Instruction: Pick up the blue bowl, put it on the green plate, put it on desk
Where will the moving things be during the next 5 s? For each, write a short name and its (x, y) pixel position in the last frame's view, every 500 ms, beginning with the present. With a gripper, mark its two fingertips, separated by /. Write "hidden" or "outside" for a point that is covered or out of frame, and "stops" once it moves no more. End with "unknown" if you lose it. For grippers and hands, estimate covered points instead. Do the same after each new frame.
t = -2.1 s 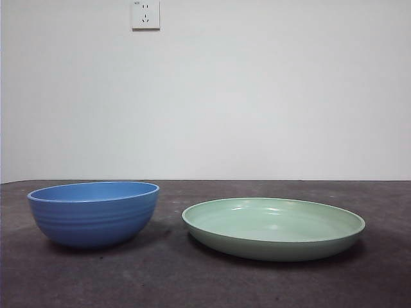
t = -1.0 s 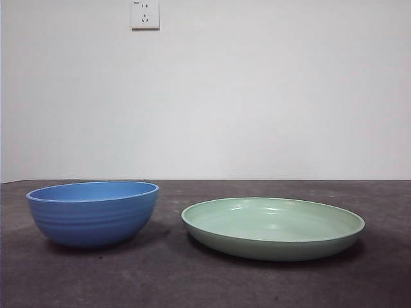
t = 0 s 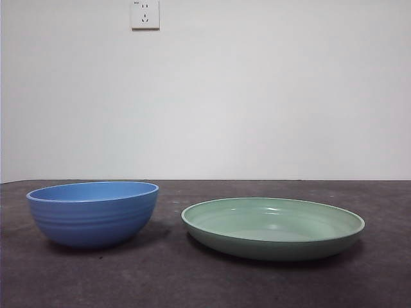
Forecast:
blue bowl: (93, 214) (93, 214) (93, 214) (93, 214) (93, 214) (93, 214) (93, 214) (93, 214) (93, 214) (91, 212) (94, 189)
left gripper: outside (37, 22)/(41, 17) (63, 18)/(68, 11) (60, 28)/(80, 5) (54, 41)/(91, 1) (27, 81)/(83, 30) (25, 162)/(89, 118) (16, 210)/(85, 177) (25, 219)/(77, 195) (31, 217)/(58, 205) (39, 190)/(48, 186)
right gripper: outside outside outside outside (358, 21)/(361, 25) (358, 21)/(361, 25) (361, 24)/(363, 28) (362, 26)/(365, 31) (363, 26)/(365, 31) (363, 27)/(366, 32) (369, 20)/(372, 24)

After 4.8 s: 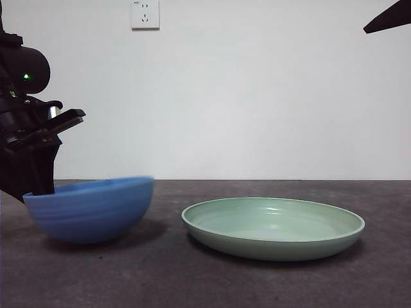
blue bowl: (89, 209) (101, 165) (145, 116) (217, 136) (268, 186) (275, 201) (276, 210) stops
left gripper: (33, 209)/(44, 205) (45, 166)/(54, 161) (93, 126)/(101, 121) (167, 146)/(175, 142) (214, 180)/(221, 177) (217, 193)/(232, 188) (208, 193)/(254, 180) (204, 148)/(265, 132) outside outside outside
right gripper: (363, 28)/(367, 33) (376, 10)/(379, 14) outside outside outside outside outside outside outside outside outside

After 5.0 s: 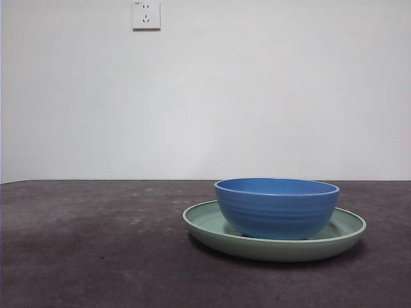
blue bowl: (276, 210) (276, 210) (276, 210) (276, 210) (276, 210) (272, 210) (266, 197) (243, 173) (191, 159) (180, 199) (183, 208)
green plate: (273, 229) (273, 229) (273, 229) (273, 229) (273, 229) (270, 230) (265, 217) (240, 194) (185, 179) (176, 220) (177, 229)
right gripper: outside outside (362, 180)/(410, 190) (343, 192)/(402, 204) (331, 213)/(375, 225) (327, 216)/(341, 222) (324, 204)/(333, 207) (303, 182)/(311, 183) (255, 170)/(262, 172) (247, 207)/(255, 207) (241, 204)/(264, 215)

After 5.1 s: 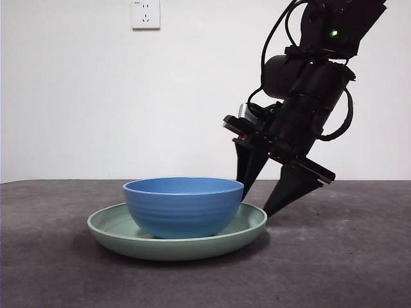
blue bowl: (183, 209) (190, 209) stops
green plate: (177, 230) (185, 229) stops
right gripper: (239, 202)/(266, 216) (262, 126)/(309, 137) outside outside outside outside outside outside outside outside outside

